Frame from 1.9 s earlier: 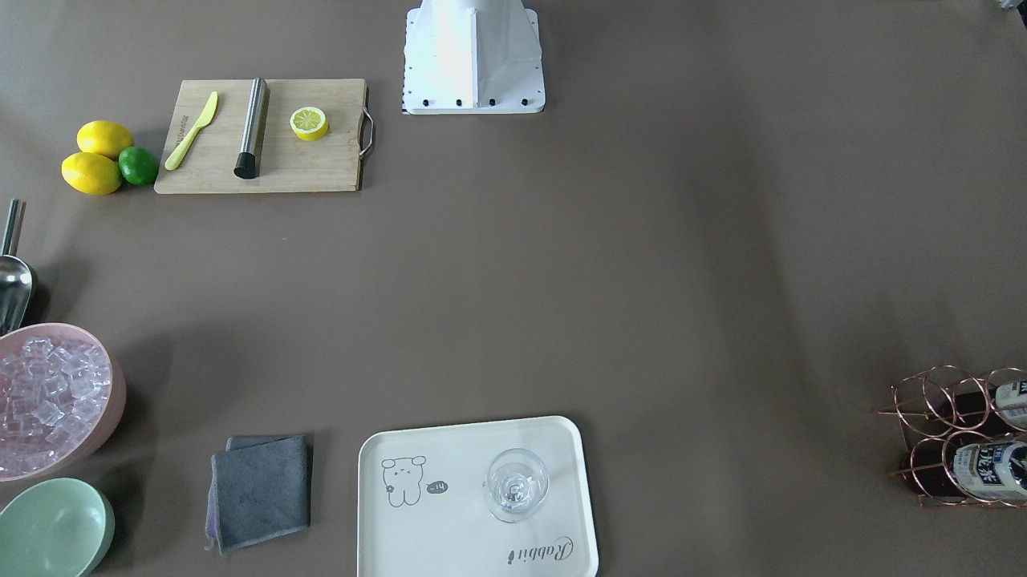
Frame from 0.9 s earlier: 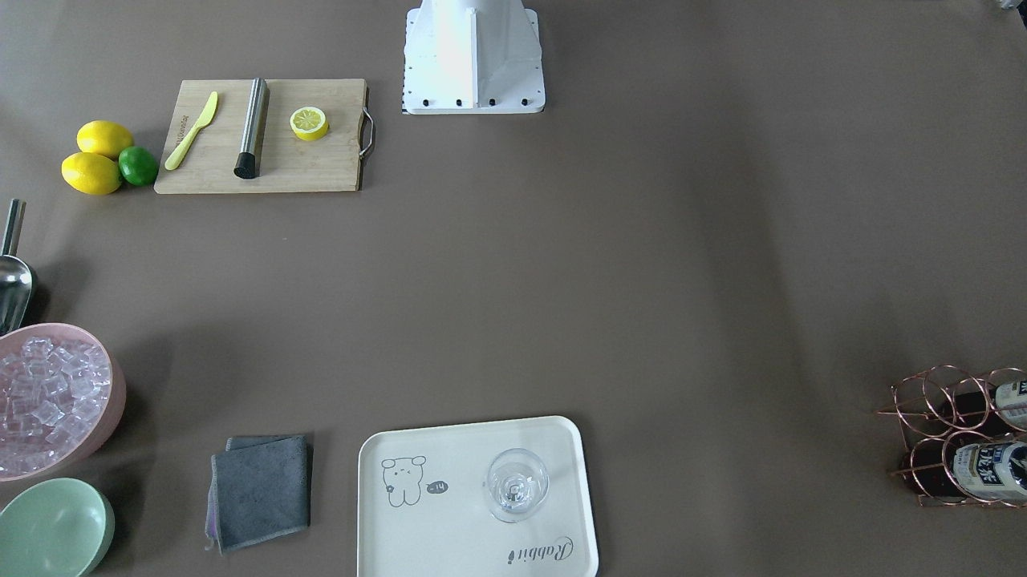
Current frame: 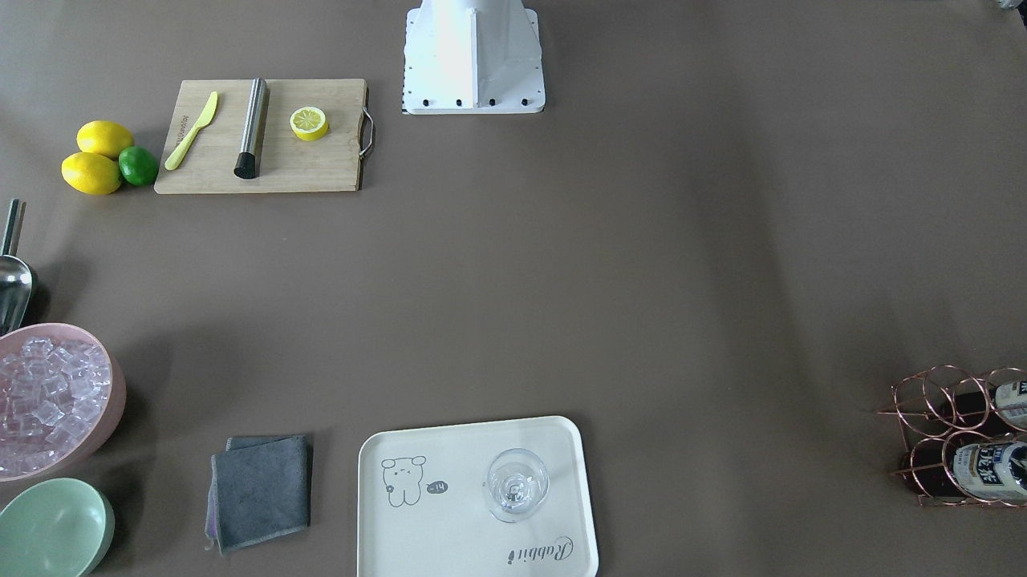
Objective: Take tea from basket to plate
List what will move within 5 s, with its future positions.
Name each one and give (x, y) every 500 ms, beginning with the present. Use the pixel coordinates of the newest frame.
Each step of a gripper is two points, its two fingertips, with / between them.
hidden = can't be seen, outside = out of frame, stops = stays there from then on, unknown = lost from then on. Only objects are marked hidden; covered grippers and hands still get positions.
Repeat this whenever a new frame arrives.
robot's right gripper: outside outside outside outside outside outside outside (83, 169)/(28, 229) (199, 178)/(153, 246) (205, 192)/(165, 266) (233, 217)/(193, 289)

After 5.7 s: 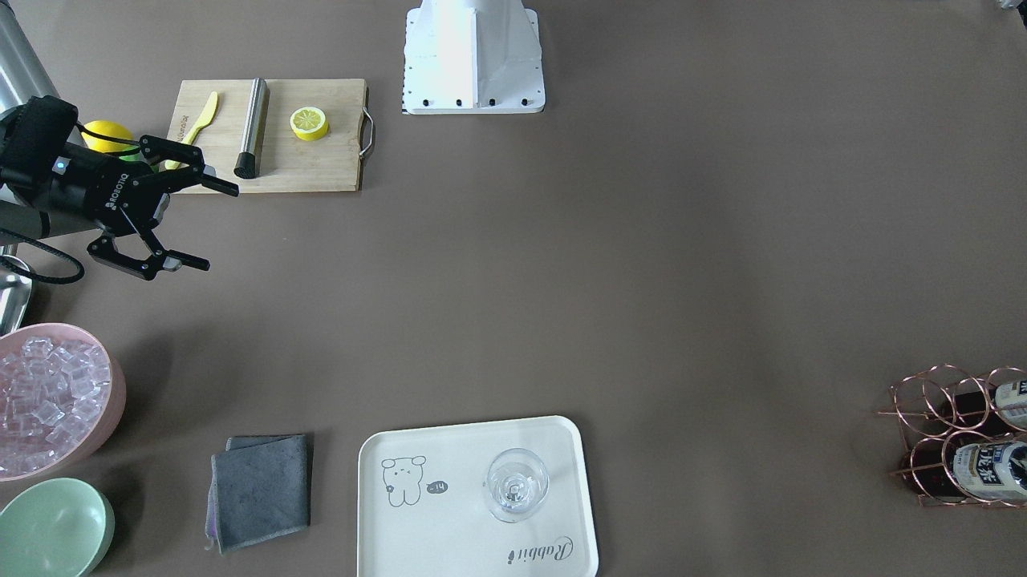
copper wire basket: (972, 434) (973, 434) (974, 432) (974, 423) (971, 381) (918, 306) (818, 258) (718, 211) (633, 207) (554, 221) (501, 230)
tea bottle with white cap: (979, 468) (979, 467) (980, 466) (980, 458) (975, 418) (911, 338) (790, 290) (668, 243) (576, 240) (496, 255) (444, 263)
tea bottle with white cap: (1001, 407) (1002, 406) (1002, 404) (1005, 394) (1006, 350) (953, 269) (842, 222) (731, 175) (639, 174) (554, 191) (500, 200)
tea bottle with white cap: hidden hidden hidden hidden hidden hidden hidden (767, 232) (707, 238) (623, 246) (569, 252)
robot's left gripper: outside outside outside outside outside outside (1019, 175)/outside (826, 144)/(836, 158) (658, 130)/(664, 145) (555, 148)/(560, 162) (492, 139)/(496, 153)
robot's right gripper: (239, 196)/(211, 264) (255, 168)/(232, 237) (307, 150)/(293, 220) (344, 125)/(336, 192) (343, 127)/(336, 193) (336, 130)/(328, 196) (333, 133)/(324, 199) (329, 136)/(320, 202) (319, 138)/(308, 203) (314, 142)/(303, 207) (310, 145)/(297, 210)

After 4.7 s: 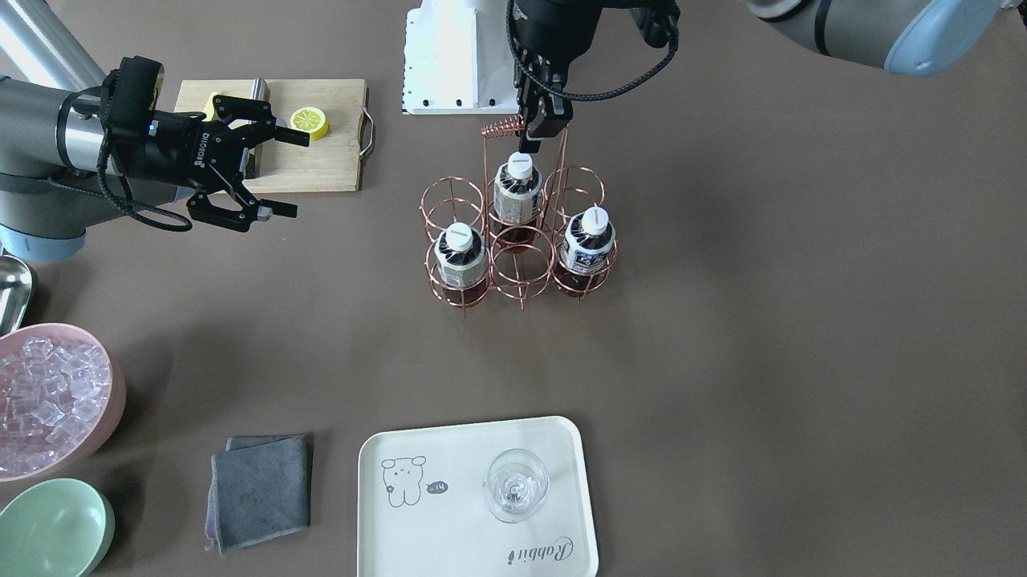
copper wire basket: (518, 228) (488, 233) (461, 236) (464, 229) (467, 221) (470, 215) stops
tea bottle with white cap: (461, 261) (431, 265) (405, 267) (409, 260) (412, 253) stops
tea bottle with white cap: (517, 199) (487, 201) (461, 203) (463, 195) (465, 188) (467, 181) stops
tea bottle with white cap: (586, 250) (556, 253) (530, 255) (532, 247) (534, 238) (536, 231) stops
robot's left gripper: (521, 142)/(525, 155) (474, 144)/(477, 157) (466, 149)/(469, 162) (467, 145)/(470, 159) (470, 143)/(473, 157) (472, 148)/(475, 161) (473, 147)/(477, 161) (472, 140)/(475, 153) stops
robot's right gripper: (310, 143)/(298, 208) (311, 148)/(298, 214) (319, 155)/(302, 221) (339, 156)/(323, 221) (362, 166)/(344, 229) (376, 184)/(355, 243) (409, 192)/(387, 249) (424, 197)/(402, 253) (428, 201)/(408, 255) (430, 215)/(415, 254) (426, 221)/(417, 244)

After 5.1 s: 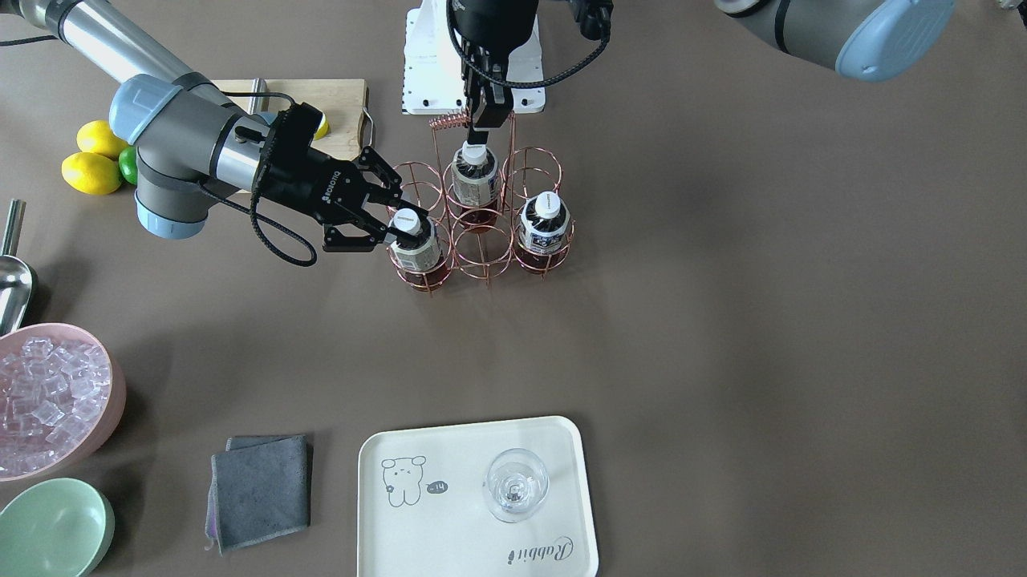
copper wire basket: (478, 212) (467, 218) (456, 223) (453, 220) (452, 215) (451, 211) (491, 216) (553, 230) (678, 276) (862, 377) (911, 417)
tea bottle with white cap: (416, 245) (401, 231) (386, 217) (370, 292) (355, 383) (339, 474) (366, 482) (391, 477) (397, 470) stops
tea bottle with white cap: (475, 180) (465, 186) (454, 193) (453, 190) (454, 185) (454, 180) (496, 186) (559, 198) (685, 241) (872, 337) (930, 378)
tea bottle with white cap: (544, 229) (533, 237) (522, 246) (520, 243) (520, 238) (520, 233) (565, 240) (631, 257) (756, 308) (947, 407) hidden
robot's left gripper: (471, 135)/(475, 148) (471, 132)/(474, 146) (471, 133)/(474, 146) (471, 135)/(474, 148) (473, 128)/(476, 141) (471, 118)/(475, 131) (502, 120)/(506, 134) (594, 132)/(599, 146) (755, 190)/(761, 206) (1017, 318)/outside outside
robot's right gripper: (426, 219)/(417, 242) (422, 199)/(413, 224) (404, 179)/(393, 206) (331, 233)/(309, 264) (286, 408)/(252, 440) (335, 471)/(304, 499) (385, 471)/(359, 494) (398, 464)/(372, 485) (405, 452)/(379, 472) (412, 442)/(387, 462) (419, 431)/(378, 464)

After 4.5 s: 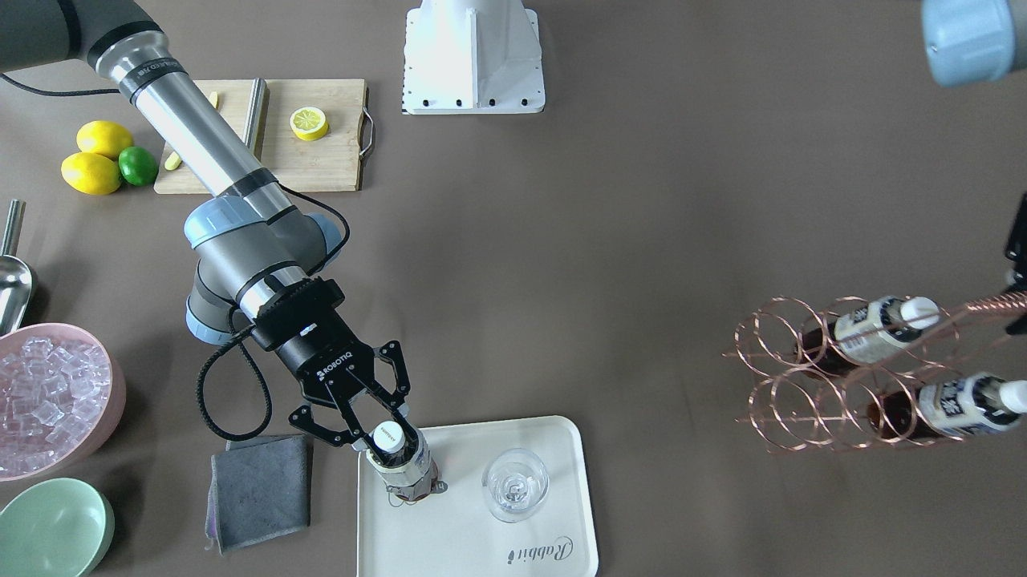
copper wire basket: (857, 373) (907, 413) (956, 453) (979, 473) stops
tea bottle with white cap: (867, 333) (924, 374) (982, 415) (1006, 434) stops
robot's left gripper: (990, 302)/(1001, 323) outside outside outside outside outside outside outside outside outside outside
robot's right gripper: (412, 443)/(387, 463) (416, 435)/(382, 463) (421, 411)/(352, 468) (374, 398)/(307, 471) (320, 368)/(259, 444) (236, 334)/(176, 402) (95, 261)/(32, 315) outside outside outside outside

